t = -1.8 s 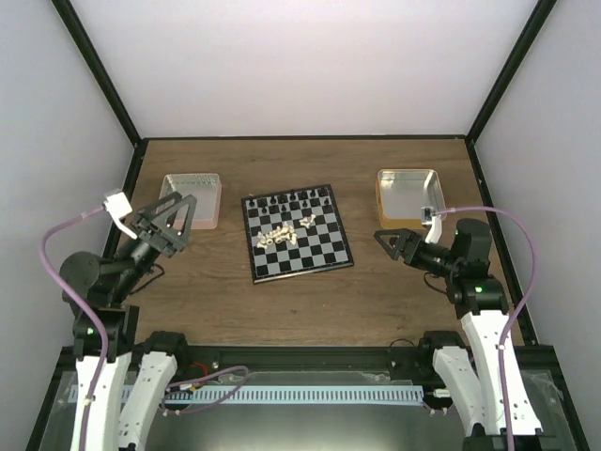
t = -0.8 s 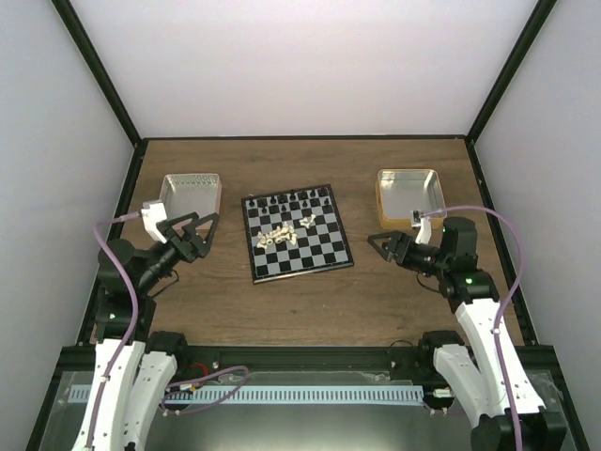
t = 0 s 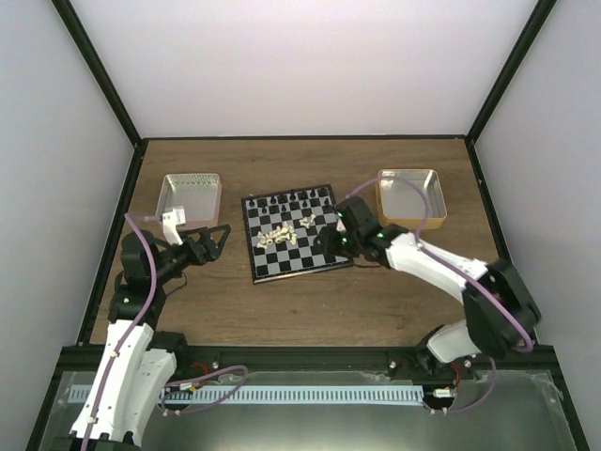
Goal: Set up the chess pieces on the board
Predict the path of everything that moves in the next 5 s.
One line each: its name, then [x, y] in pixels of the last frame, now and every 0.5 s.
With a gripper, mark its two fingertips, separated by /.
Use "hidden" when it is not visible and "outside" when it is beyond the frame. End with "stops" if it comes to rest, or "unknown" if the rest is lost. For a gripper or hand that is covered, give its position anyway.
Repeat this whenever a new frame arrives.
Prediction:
white chess rook: [305, 224] hidden hidden hidden hidden hidden [300, 247] [292, 250] [289, 250] hidden hidden
left gripper: [207, 228]/[230, 226] [208, 230]/[231, 229] [208, 230]/[231, 229] [215, 232]/[236, 231] [233, 236]/[249, 237] [250, 241]/[262, 243] [267, 243]/[276, 247] [284, 241]/[290, 245] [287, 246]/[290, 248] [273, 256]/[275, 260] [262, 266]/[267, 270]
right gripper: [315, 242]/[320, 248] [302, 221]/[309, 226] [301, 222]/[308, 226] [302, 225]/[308, 229] [303, 233]/[307, 236] [304, 240]/[307, 243] [301, 245]/[303, 249] [292, 248]/[293, 252] [291, 245]/[293, 254] [299, 245]/[303, 253] [313, 246]/[318, 254]

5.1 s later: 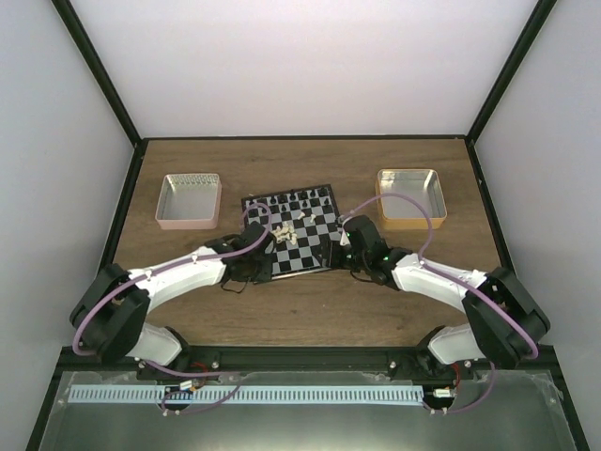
left gripper: [263, 269]/[269, 271] [260, 271]/[266, 272] [259, 271]/[268, 272] [242, 242]/[248, 243] [226, 236]/[233, 234] [221, 237]/[229, 234] [221, 237]/[229, 234] [224, 239]/[233, 237] [223, 239]/[231, 236] [229, 237]/[238, 234] [233, 235]/[242, 233]
right gripper: [321, 247]/[324, 256] [322, 247]/[325, 256] [323, 248]/[326, 257] [305, 230]/[308, 239] [293, 227]/[297, 234] [288, 227]/[292, 233] [289, 227]/[293, 231] [315, 243]/[319, 246] [326, 252]/[330, 255] stops

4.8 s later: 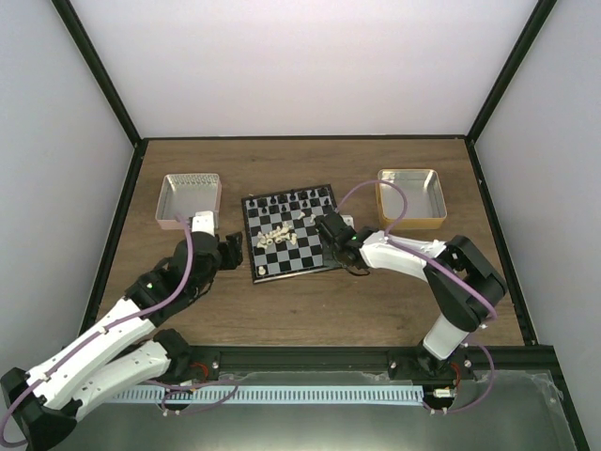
left gripper: [232, 236]/[241, 233] [235, 234]/[245, 232] [238, 233]/[247, 231] [237, 232]/[246, 230] [236, 230]/[245, 229] [235, 229]/[244, 227] [235, 230]/[245, 228] [254, 242]/[261, 244] [275, 251]/[280, 256] [283, 252]/[287, 257] [282, 251]/[285, 255]
right gripper: [328, 253]/[332, 256] [327, 249]/[332, 253] [326, 246]/[332, 251] [314, 239]/[321, 243] [301, 236]/[308, 239] [290, 238]/[297, 241] [290, 238]/[296, 241] [294, 241]/[298, 245] [292, 245]/[295, 249] [287, 245]/[290, 250] [286, 243]/[289, 249]

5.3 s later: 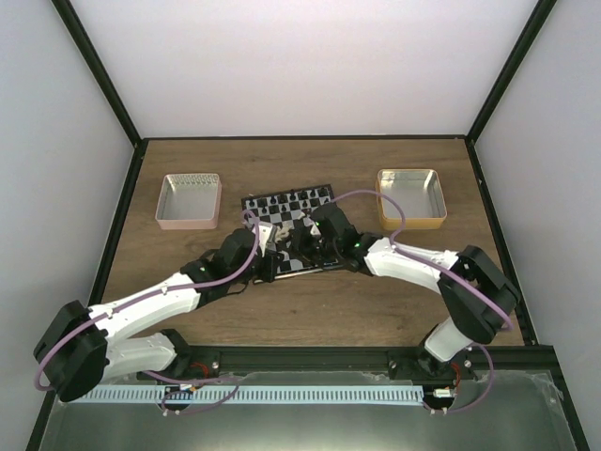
white chess bishop: [285, 246] hidden hidden hidden hidden [274, 268] stops
left gripper: [281, 250]/[284, 253] [280, 257]/[284, 260] [278, 264]/[284, 266] [274, 265]/[280, 266] [272, 266]/[278, 267] [271, 267]/[278, 267] [270, 266]/[279, 266] [268, 260]/[278, 260] [265, 249]/[274, 249] [262, 240]/[270, 240] [260, 238]/[267, 239]
right gripper: [285, 241]/[289, 249] [311, 244]/[313, 255] [333, 250]/[335, 261] [333, 254]/[335, 266] [332, 259]/[333, 270] [332, 260]/[332, 272] [332, 260]/[332, 272] [329, 259]/[329, 270] [325, 256]/[325, 268] stops

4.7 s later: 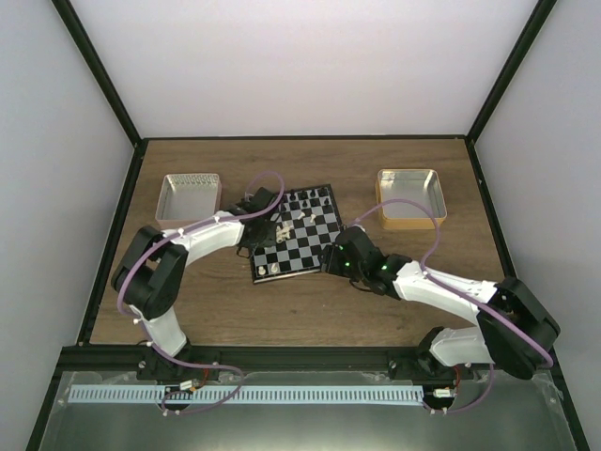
left gripper: [260, 239]/[269, 240] [260, 237]/[266, 238] [262, 234]/[268, 235] [303, 251]/[309, 252] [329, 261]/[335, 262] [329, 259]/[334, 261] [328, 259]/[335, 261] [325, 256]/[334, 258] [301, 247]/[310, 249] [264, 245]/[273, 246] [261, 237]/[270, 237]
right gripper: [322, 255]/[322, 267] [322, 255]/[322, 267] [324, 251]/[325, 263] [361, 251]/[368, 247] [385, 254]/[397, 238] [386, 256]/[399, 241] [384, 256]/[398, 241] [382, 257]/[394, 241] [376, 258]/[386, 240] [371, 258]/[380, 239] [370, 257]/[378, 239]

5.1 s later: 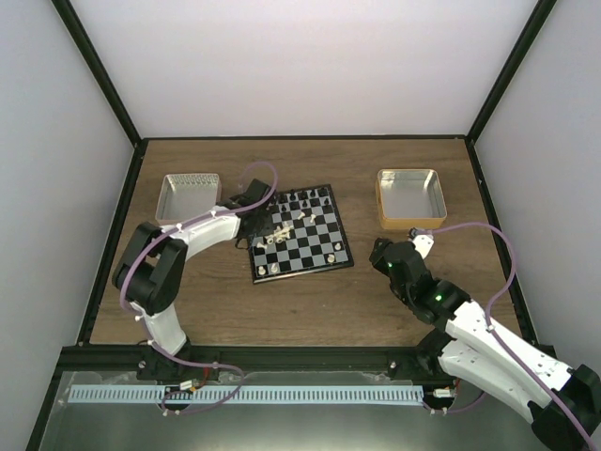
white chess pawn: [269, 236] [269, 236] hidden hidden hidden hidden hidden hidden hidden [326, 248] [326, 248]
left gripper: [263, 234]/[271, 234] [264, 235]/[271, 235] [266, 236]/[270, 236] [266, 235]/[271, 235] [309, 239]/[314, 239] [323, 247]/[327, 247] [323, 248]/[329, 248] [323, 248]/[329, 248] [320, 245]/[327, 246] [305, 229]/[313, 230] [295, 225]/[302, 226]

